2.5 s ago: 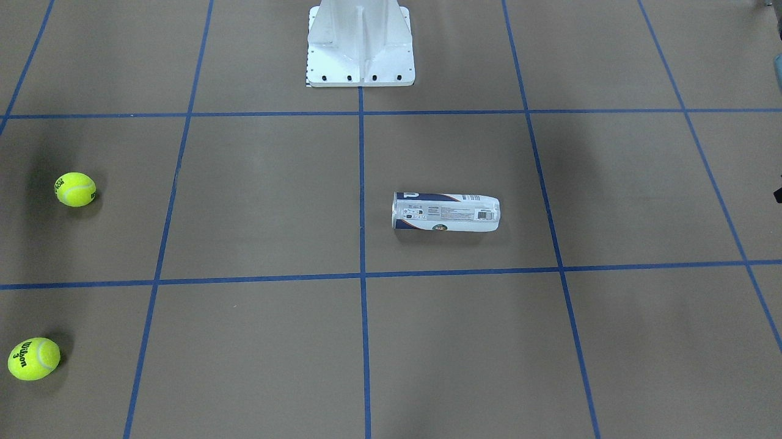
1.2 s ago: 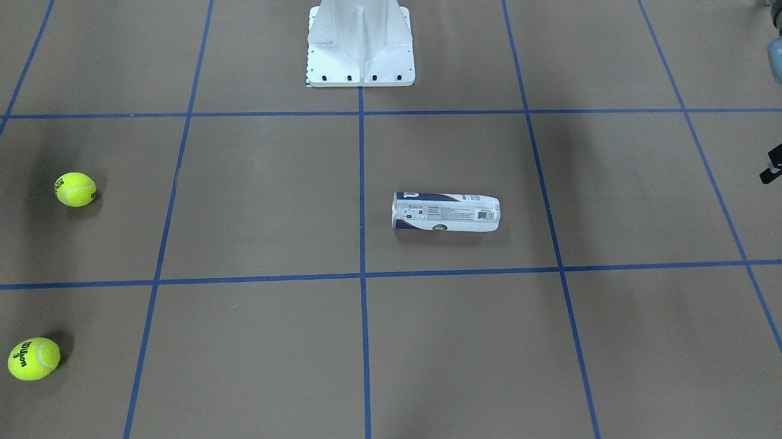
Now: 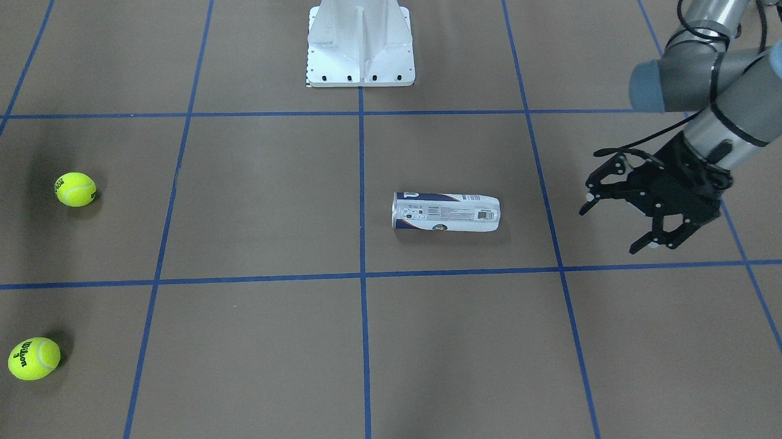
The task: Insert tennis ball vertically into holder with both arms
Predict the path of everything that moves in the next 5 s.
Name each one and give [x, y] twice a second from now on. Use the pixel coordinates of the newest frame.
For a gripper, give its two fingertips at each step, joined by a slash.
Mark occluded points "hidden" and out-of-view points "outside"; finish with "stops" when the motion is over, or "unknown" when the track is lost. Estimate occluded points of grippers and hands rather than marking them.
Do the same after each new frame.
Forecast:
robot's left gripper: [631, 249]/[585, 214] [504, 237]/[470, 198] [429, 218]/[412, 178] [390, 205]/[384, 167] [390, 208]/[392, 173] [390, 217]/[393, 183] [391, 229]/[394, 195] [396, 232]/[399, 198] [398, 235]/[401, 201] [394, 241]/[397, 208] [394, 241]/[396, 211]

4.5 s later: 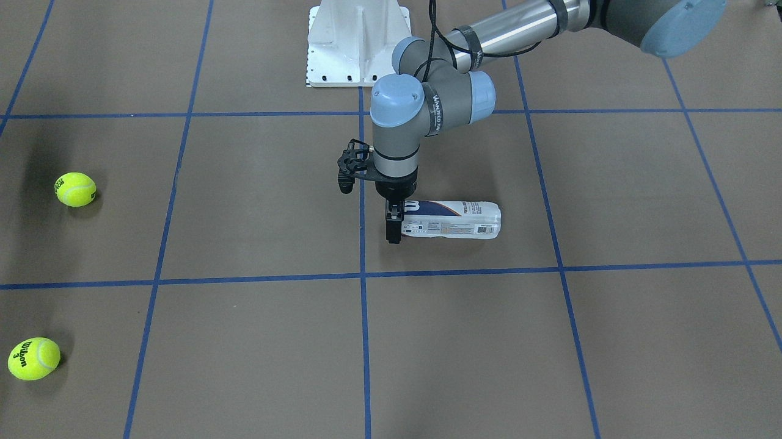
white tennis ball can: [448, 220] [447, 220] [435, 220] [403, 217] [370, 211] [336, 201] [332, 193] [336, 189] [340, 189] stops
robot's left gripper: [394, 242]/[397, 209] [394, 241]/[396, 211] [388, 241]/[390, 213] [366, 243]/[364, 215] [326, 222]/[310, 191] [323, 210]/[298, 178] [325, 194]/[297, 163] [342, 191]/[314, 160] [345, 191]/[316, 160] stops
robot's right gripper: outside outside outside outside outside [22, 242]/outside [44, 226]/outside [68, 190]/[24, 199] [81, 178]/[38, 187] [94, 184]/[51, 192] [98, 186]/[56, 194]

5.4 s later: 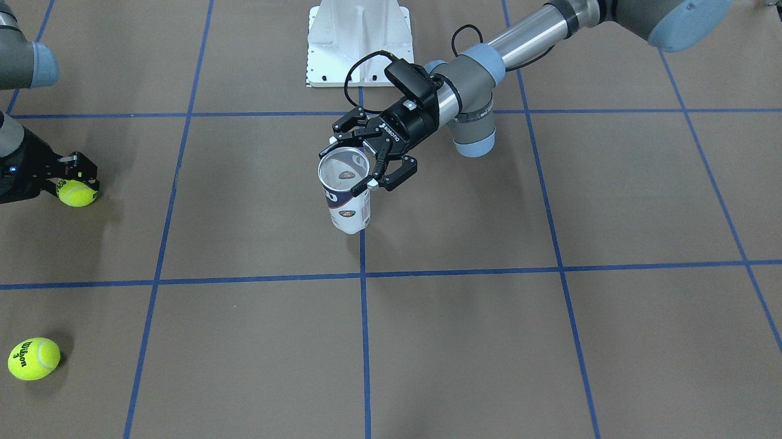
yellow tennis ball: [77, 189] [88, 190] [108, 196] [168, 183] [237, 164] [266, 158] [303, 158] [328, 157] [337, 156] [343, 155] [343, 155]
robot's right gripper: [97, 188]/[63, 194] [108, 188]/[78, 195] [146, 194]/[112, 201] [203, 182]/[167, 186] [263, 163]/[227, 165] [304, 154]/[267, 156] [336, 157]/[299, 158] [353, 159]/[316, 159] [361, 157]/[325, 157] stops

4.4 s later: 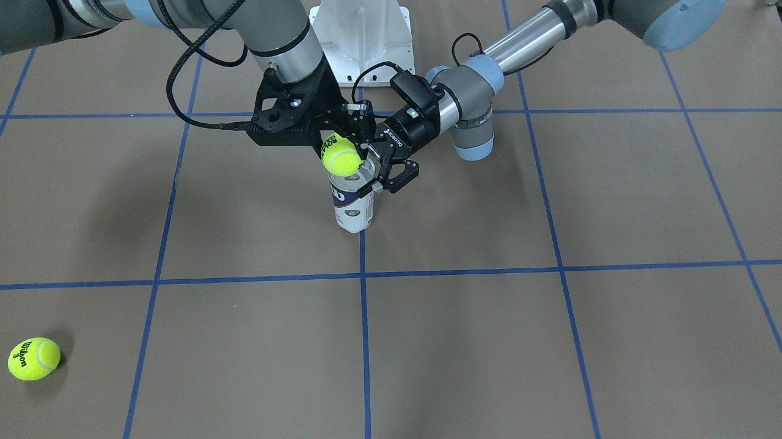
robot's right gripper: [362, 157]/[326, 157] [364, 158]/[324, 158] [368, 154]/[317, 155] [365, 154]/[315, 154] [358, 157]/[307, 157] [285, 179]/[235, 178] [182, 234]/[127, 232] [106, 302]/[48, 297] [44, 356]/outside [46, 365]/outside [60, 359]/[6, 356]

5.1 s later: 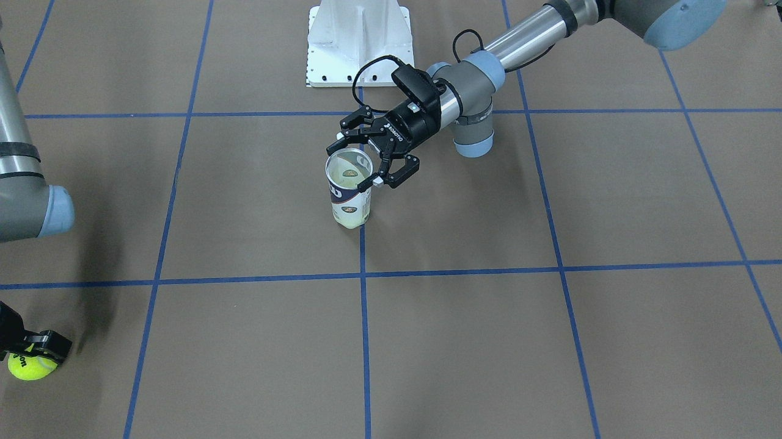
yellow Wilson tennis ball: [34, 359] [80, 318] [126, 277] [181, 235] [245, 191] [302, 160] [336, 157] [349, 172] [350, 177] [349, 180] [348, 184]
robot's left gripper: [357, 189]/[329, 156] [357, 189]/[329, 156] [357, 189]/[329, 156] [356, 188]/[328, 155] [356, 188]/[328, 156] [355, 188]/[327, 156] [355, 188]/[327, 156] [356, 189]/[327, 156] [355, 188]/[327, 155] [373, 167]/[341, 130] [454, 187]/[412, 154]
robot's right gripper: [61, 358]/[6, 355] [56, 360]/[17, 358] [106, 326]/[65, 322] [230, 212]/[194, 205] [301, 171]/[265, 166] [344, 159]/[308, 154] [360, 156]/[325, 152] [367, 155]/[323, 150] [369, 152]/[319, 147] [327, 167]/[278, 159] [251, 196]/[201, 189]

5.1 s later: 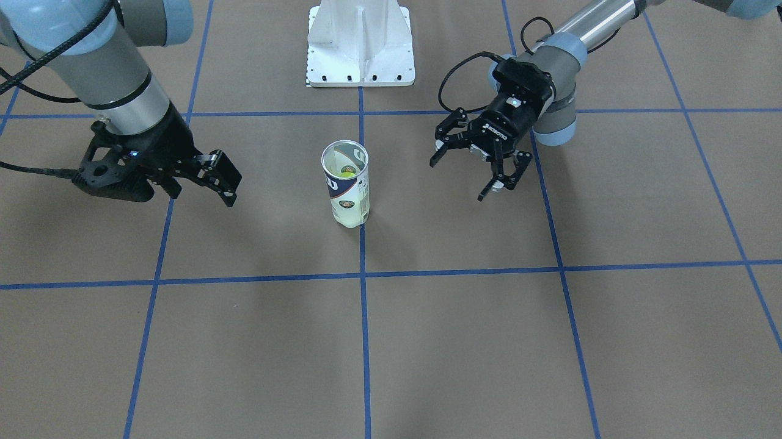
robot's left gripper: [474, 196]/[430, 165] [606, 249]/[554, 228] [710, 283]/[656, 277] [755, 272]/[709, 273] [776, 247]/[731, 247] outside/[754, 228] outside/[774, 213] outside/[773, 212] outside outside outside
robot's right gripper: [233, 202]/[183, 195] [130, 225]/[72, 222] [60, 227]/outside [24, 222]/outside [8, 217]/outside outside outside outside outside outside outside

